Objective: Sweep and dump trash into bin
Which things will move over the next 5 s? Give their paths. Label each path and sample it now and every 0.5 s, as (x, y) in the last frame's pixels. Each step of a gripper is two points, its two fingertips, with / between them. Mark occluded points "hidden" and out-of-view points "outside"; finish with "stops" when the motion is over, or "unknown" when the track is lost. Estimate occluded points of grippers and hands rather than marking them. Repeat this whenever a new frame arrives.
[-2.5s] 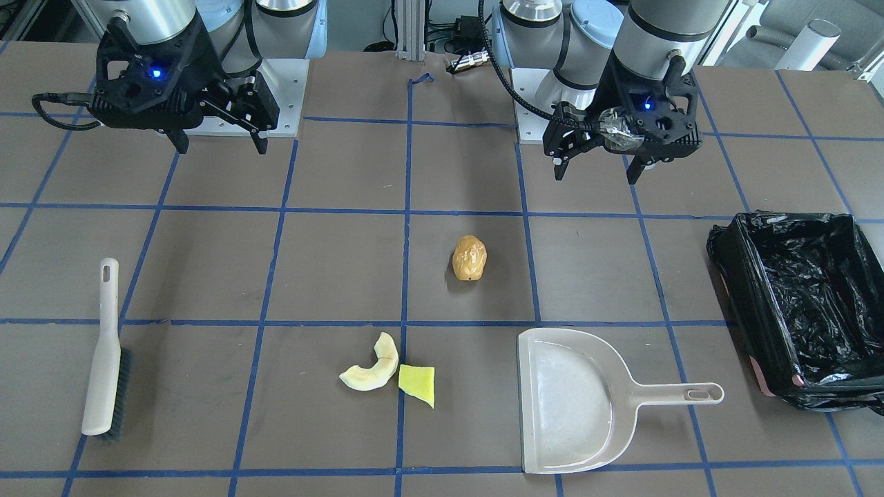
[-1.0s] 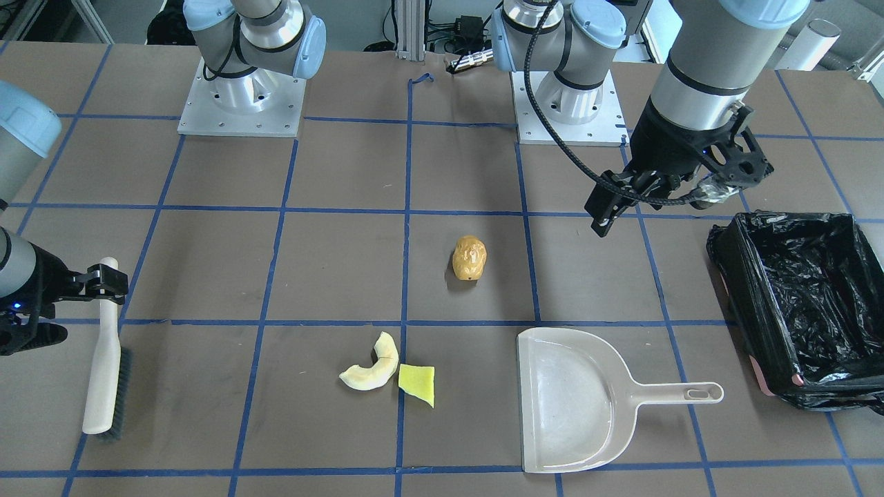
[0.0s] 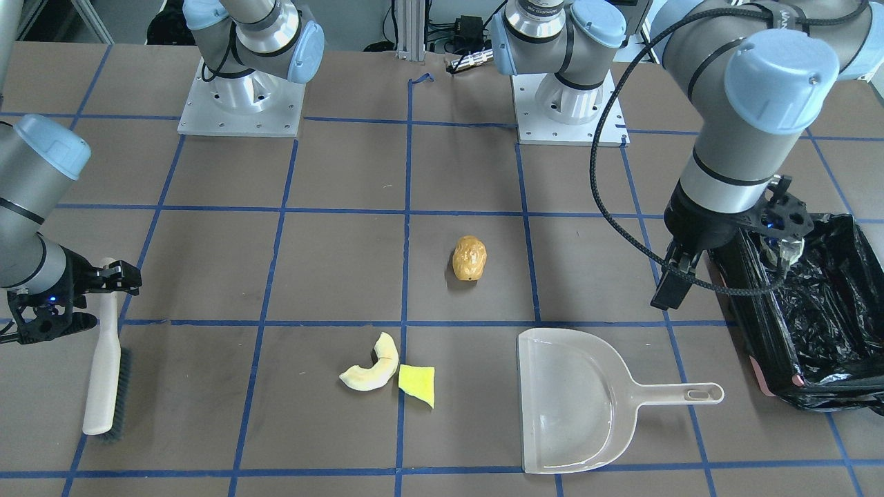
white hand brush: (105, 359) (105, 359) (99, 361) (139, 362) (223, 360) (305, 352) (322, 353) (339, 354) (357, 355) (376, 356) (398, 359)
pale curved melon slice: (373, 366) (373, 366) (373, 366) (373, 366) (373, 366) (373, 366) (375, 366) (377, 365) (391, 361) (405, 357) (423, 359)
yellow sponge piece: (417, 384) (417, 384) (417, 384) (417, 384) (417, 384) (417, 384) (417, 384) (418, 384) (428, 382) (437, 380) (450, 380)
robot's left gripper: (674, 256)/(660, 305) (673, 303)/(665, 355) (681, 345)/(680, 397) (687, 368)/(688, 422) (682, 369)/(685, 422) (676, 369)/(682, 422) (674, 369)/(683, 421) (676, 377)/(682, 411) (679, 386)/(682, 405) (689, 381)/(692, 400) (683, 379)/(686, 398)
robot's right gripper: (136, 291)/(85, 303) (125, 296)/(97, 302) (115, 299)/(99, 302) (153, 308)/(135, 309) (272, 297)/(256, 294) (341, 290)/(326, 287) (361, 292)/(347, 289) (367, 291)/(353, 288) (385, 292)/(371, 289) (402, 296)/(389, 293) (416, 298)/(402, 295)

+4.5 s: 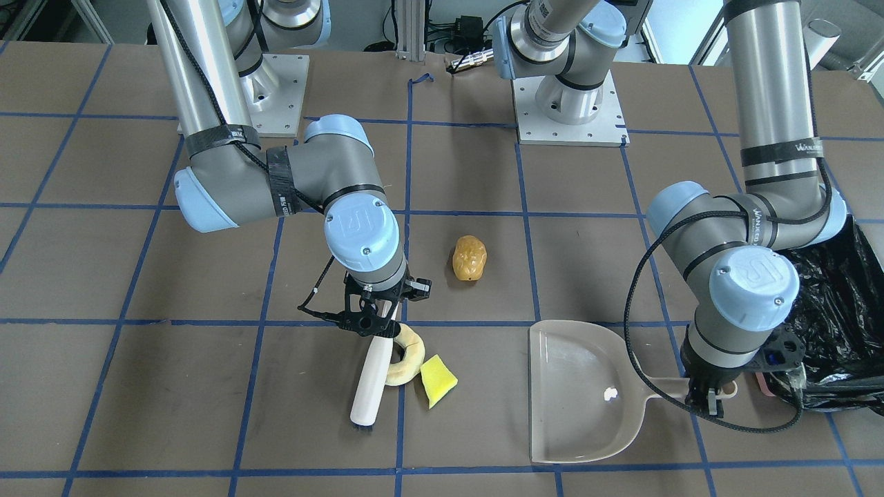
white hand brush: (377, 356) (400, 360) (430, 364) (476, 372) (517, 375) (551, 374) (488, 335) (431, 297) (421, 260) (410, 223) (408, 208)
beige dustpan: (599, 391) (593, 390) (588, 389) (588, 389) (588, 389) (588, 389) (588, 386) (587, 381) (583, 354) (579, 328) (574, 312)
pale curved melon slice: (406, 356) (425, 360) (450, 363) (488, 368) (515, 367) (536, 363) (536, 360) (536, 355) (533, 329) (530, 303) (526, 289)
yellow sponge piece: (438, 380) (451, 380) (477, 378) (524, 375) (558, 368) (584, 359) (585, 356) (585, 350) (581, 325) (577, 300) (573, 287)
robot's left gripper: (690, 380)/(693, 399) (682, 379)/(685, 398) (678, 380)/(681, 399) (678, 380)/(681, 399) (677, 380)/(680, 399) (677, 380)/(680, 399) (677, 380)/(680, 399) (680, 375)/(682, 394) (671, 355)/(673, 373) (665, 325)/(666, 343) (657, 297)/(659, 314)
robot's right gripper: (403, 296)/(389, 293) (418, 298)/(404, 296) (453, 302)/(440, 299) (498, 311)/(484, 308) (538, 314)/(523, 312) (573, 306)/(558, 304) (530, 267)/(514, 264) (447, 222)/(432, 219) (414, 178)/(400, 175) (425, 158)/(411, 155) (432, 154)/(419, 150)

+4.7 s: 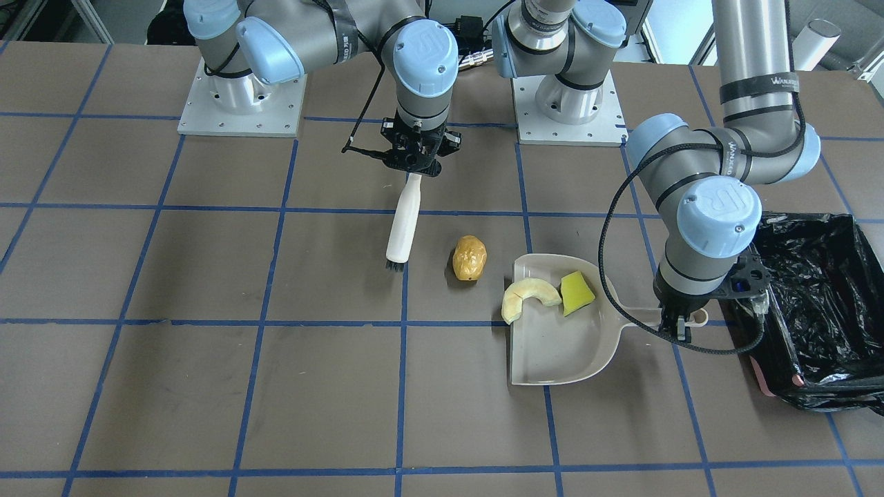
white hand brush: (406, 210) (409, 208) (413, 207) (427, 220) (444, 236) (475, 270) (504, 289) (504, 291) (501, 291) (456, 299) (411, 307)
beige dustpan: (577, 319) (572, 308) (566, 298) (563, 294) (561, 291) stops
golden brown potato: (470, 258) (470, 258) (470, 258) (470, 258) (473, 261) (500, 284) (530, 305) (530, 306) (529, 305) stops
pale curved melon slice: (529, 294) (525, 286) (521, 279) (518, 274) (518, 274) (534, 297) (562, 311) stops
yellow sponge piece: (576, 291) (571, 284) (566, 277) stops
robot's left gripper: (665, 314)/(666, 332) (656, 293)/(658, 310) (651, 289)/(652, 304) (643, 282)/(645, 297) stops
robot's right gripper: (428, 155)/(415, 153) (433, 153)/(421, 150) (438, 154)/(426, 150) (447, 162)/(436, 158) (469, 183)/(457, 179) (498, 216)/(486, 213) (528, 235)/(516, 232) (533, 237)/(520, 235) (512, 236)/(499, 234) (502, 234)/(490, 232) (463, 235)/(449, 233)

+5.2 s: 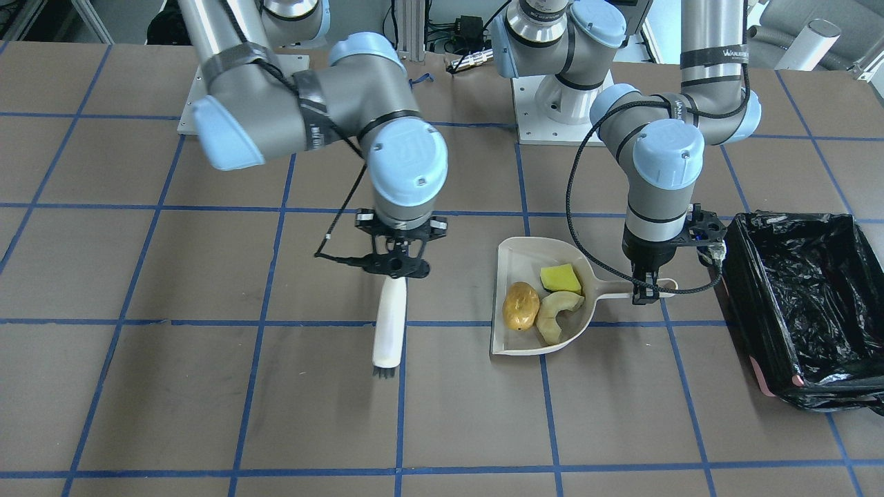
white hand brush: (391, 311) (246, 336) (191, 345) (146, 353) (101, 361) (101, 362) (108, 362) stops
beige dustpan: (555, 294) (550, 293) (622, 277) (702, 259) (783, 241) (823, 248) (858, 258) (879, 272) (880, 293) (872, 301) (853, 294)
golden brown potato: (521, 306) (512, 303) (583, 286) (663, 267) (743, 248) (788, 254) (829, 262) (836, 270) (793, 274) (768, 273) (765, 265)
pale curved melon slice: (557, 312) (549, 315) (620, 300) (700, 284) (780, 267) (822, 273) (859, 282) (877, 289) (865, 292) (859, 294) hidden
yellow sponge piece: (561, 279) (553, 276) (624, 262) (703, 246) (783, 230) hidden hidden hidden hidden (844, 262) (819, 260)
robot's left gripper: (638, 286)/(639, 301) (635, 292)/(636, 308) (685, 284)/(689, 303) (786, 279)/(791, 298) (876, 256)/(881, 273) outside outside outside outside outside outside
robot's right gripper: (415, 238)/(400, 236) (276, 270)/(259, 269) (160, 295)/(143, 294) (116, 303)/(100, 303) (121, 299)/(105, 299) (127, 302)/(98, 302) (132, 302)/(87, 303) (118, 303)/(59, 303) (111, 274)/(43, 273) (201, 204)/(129, 200) (276, 160)/(204, 155)

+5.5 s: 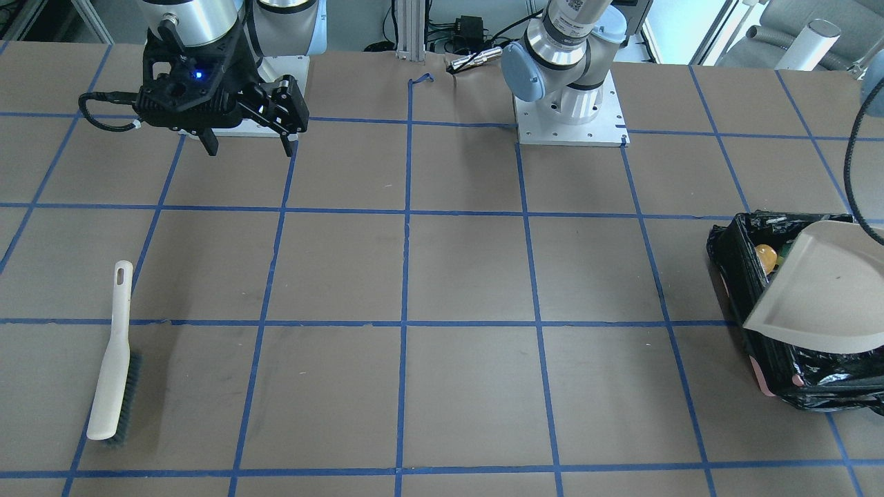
beige dustpan: (833, 287) (758, 312) (683, 337) (622, 361) (599, 379) (583, 394) (580, 400) stops
robot's left gripper: outside (881, 320)/(881, 340) (786, 331)/(790, 351) (719, 358)/(723, 377) (697, 380)/(700, 399) (672, 388)/(675, 407) (669, 395)/(672, 414) (667, 394)/(671, 413) (671, 391)/(676, 412) (669, 382)/(674, 409) (678, 376)/(678, 402)
robot's right gripper: (292, 153)/(221, 152) (293, 153)/(223, 152) (293, 153)/(223, 152) (293, 153)/(223, 152) (293, 153)/(222, 152) (283, 155)/(212, 152) (269, 158)/(196, 154) (261, 160)/(188, 158) stops

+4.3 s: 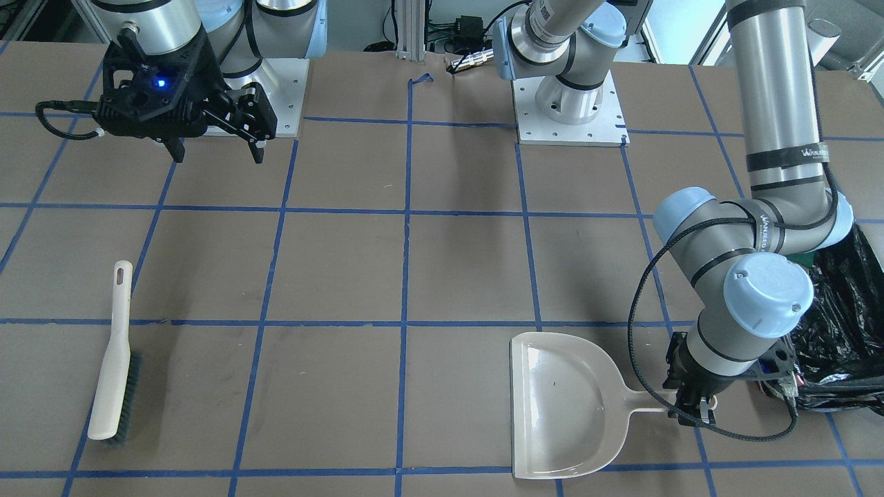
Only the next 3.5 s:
robot's left gripper: (669, 385)/(674, 411) (671, 380)/(675, 406) (695, 370)/(686, 395) (714, 346)/(671, 380) (700, 335)/(654, 365) (640, 306)/(585, 319) (613, 254)/(552, 251) (614, 193)/(550, 186)

